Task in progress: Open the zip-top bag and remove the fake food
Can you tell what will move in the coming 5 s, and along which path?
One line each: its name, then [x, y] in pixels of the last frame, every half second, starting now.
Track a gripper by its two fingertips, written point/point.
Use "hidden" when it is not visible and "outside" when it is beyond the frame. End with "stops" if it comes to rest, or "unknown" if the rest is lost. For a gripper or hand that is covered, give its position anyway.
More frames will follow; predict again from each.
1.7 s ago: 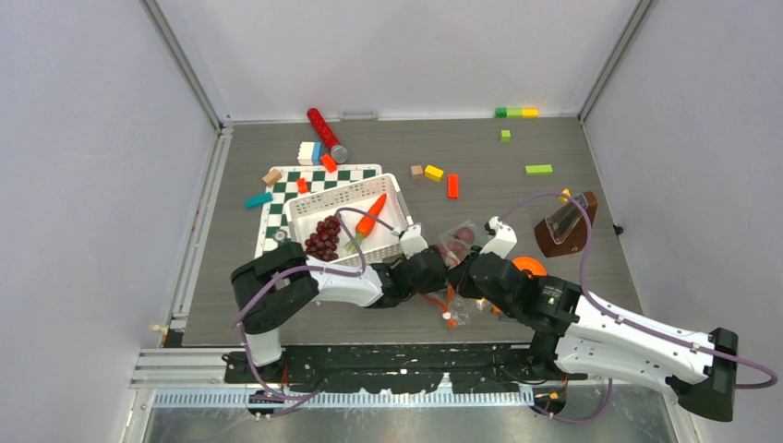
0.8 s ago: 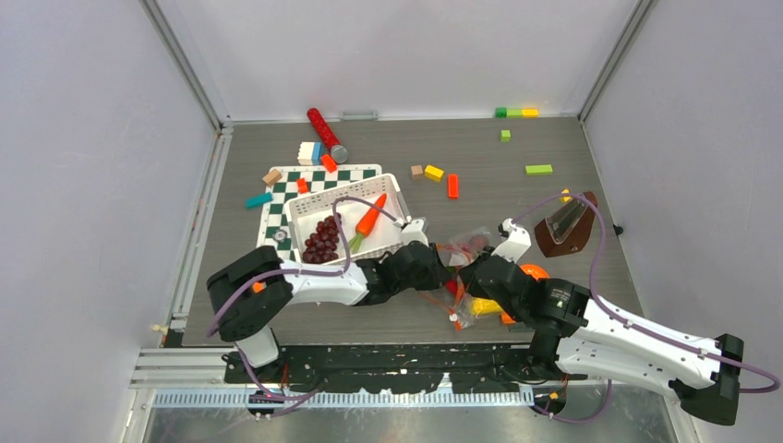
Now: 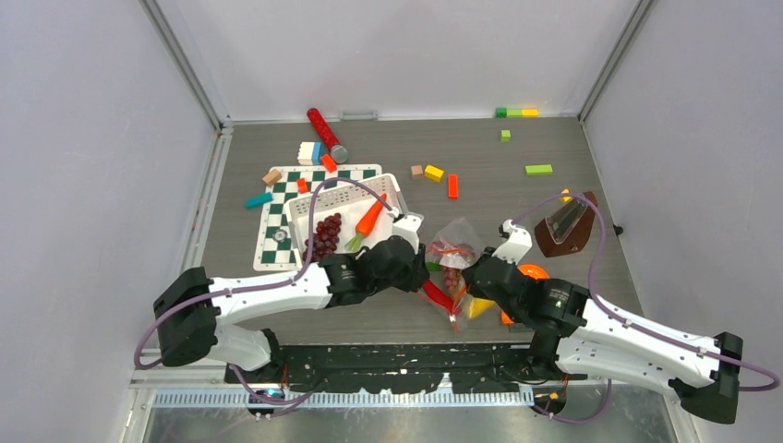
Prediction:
clear zip-top bag: [456, 273] [450, 275] stops
red chili pepper: [437, 295] [429, 298] [422, 300] [418, 300] [420, 296] [420, 293] [419, 290] [417, 288] [390, 259] [359, 229] [340, 214]
green cucumber: [428, 266] [423, 274] [417, 282] stops
light red grape bunch: [451, 272] [444, 277] [436, 282] [433, 286] [441, 284] stops
robot's left gripper: [421, 272]/[428, 275] [417, 278]/[423, 282] [393, 279]/[399, 282] [382, 279]/[396, 283] [384, 277]/[400, 280] [388, 273]/[407, 275] [395, 277]/[402, 278] [392, 271]/[396, 272] [371, 251]/[375, 251] [326, 214]/[330, 213] [308, 206]/[312, 204]

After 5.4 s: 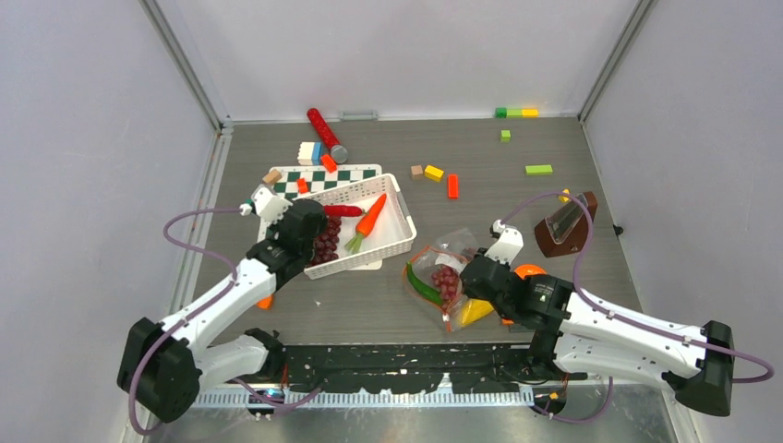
robot's left gripper: [308, 213]/[311, 210] [301, 214]/[302, 211] [292, 219]/[304, 196] [326, 209]/[342, 199] [362, 242]/[378, 238] [393, 260]/[405, 260] [400, 266]/[411, 266] [402, 267]/[408, 267] [394, 258]/[400, 259] stops

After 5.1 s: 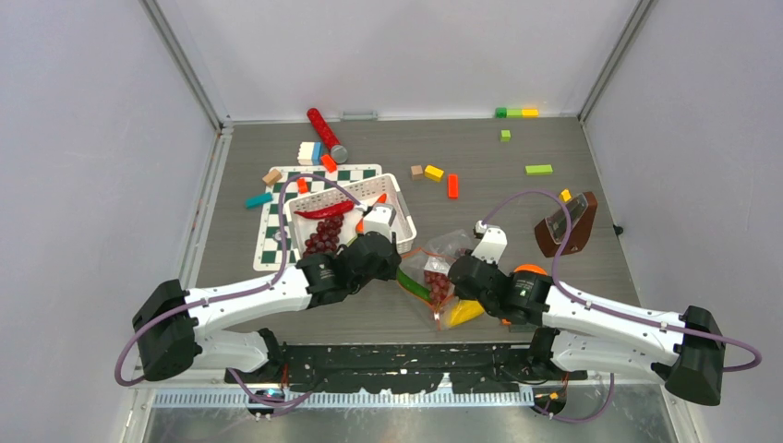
green cucumber: [412, 285] [413, 279] [396, 262] [371, 240] [351, 223] [357, 226] [358, 231] [365, 239] [372, 243] stops
robot's left gripper: [396, 257]/[400, 258] [397, 248]/[401, 248] [384, 237]/[388, 238] [347, 219]/[350, 219] [322, 206]/[325, 205] [325, 208]/[329, 207] [326, 216]/[330, 215] [337, 223]/[340, 222] [347, 230]/[350, 229] [347, 241]/[356, 237] [329, 244]/[347, 238]

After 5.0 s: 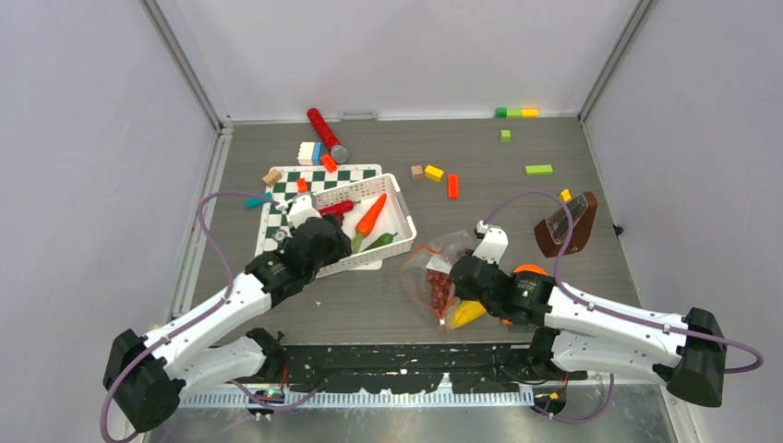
robot's left gripper: [330, 245]/[348, 238] [351, 244]/[364, 242] [405, 267]/[414, 268] [429, 279]/[438, 280] [424, 287]/[445, 291] [424, 288]/[454, 294] [426, 288]/[457, 293] [431, 287]/[452, 290] [429, 291]/[446, 294] [430, 284]/[446, 288] [426, 279]/[442, 284]

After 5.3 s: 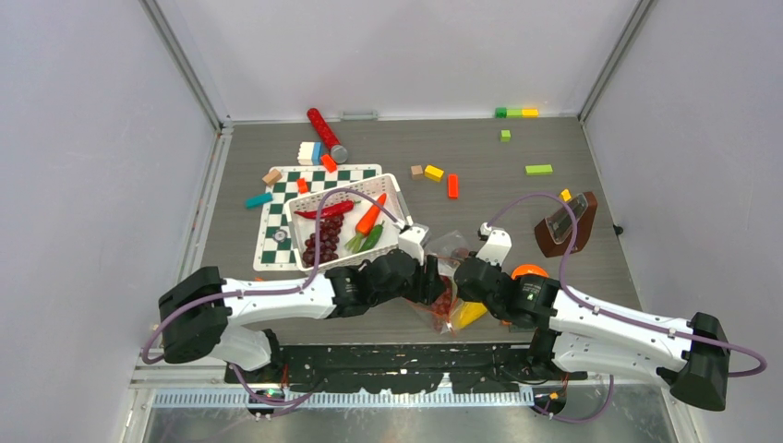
light red grape bunch: [442, 299] [442, 299] [441, 300] [438, 299] [434, 296] [431, 292] [436, 286] [441, 286] [444, 291] [444, 289] [433, 272]
robot's left gripper: [430, 280]/[445, 287] [426, 283]/[442, 289] [426, 286]/[453, 292] [423, 291]/[450, 298] [425, 295]/[440, 299] [420, 290]/[434, 294] [423, 285]/[435, 290] [432, 295]/[442, 303] [432, 302]/[441, 311] [433, 300]/[442, 308] [423, 283]/[431, 292]

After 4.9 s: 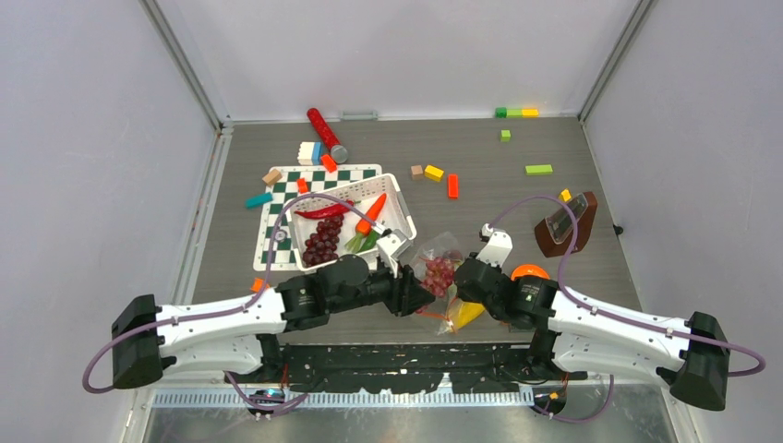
light red grape bunch: [438, 277] [402, 253] [358, 229] [354, 217] [372, 218] [390, 224] stops
robot's left gripper: [427, 287]/[435, 296] [385, 252]/[394, 256] [339, 231]/[349, 230] [349, 224]/[358, 221] [374, 212]/[381, 208] [381, 211]/[397, 203] [373, 205]/[394, 196] [396, 233]/[410, 233] [407, 284]/[414, 284] [418, 285]/[426, 286] [420, 287]/[429, 288]
robot's right gripper: [459, 279]/[459, 279] [458, 279]/[458, 279] [458, 279]/[458, 279] [459, 279]/[459, 279] [459, 279]/[459, 279] [463, 280]/[463, 280] [463, 280]/[463, 280] [450, 279]/[450, 279] [437, 273]/[437, 273] [430, 275]/[430, 275] [428, 280]/[429, 280]

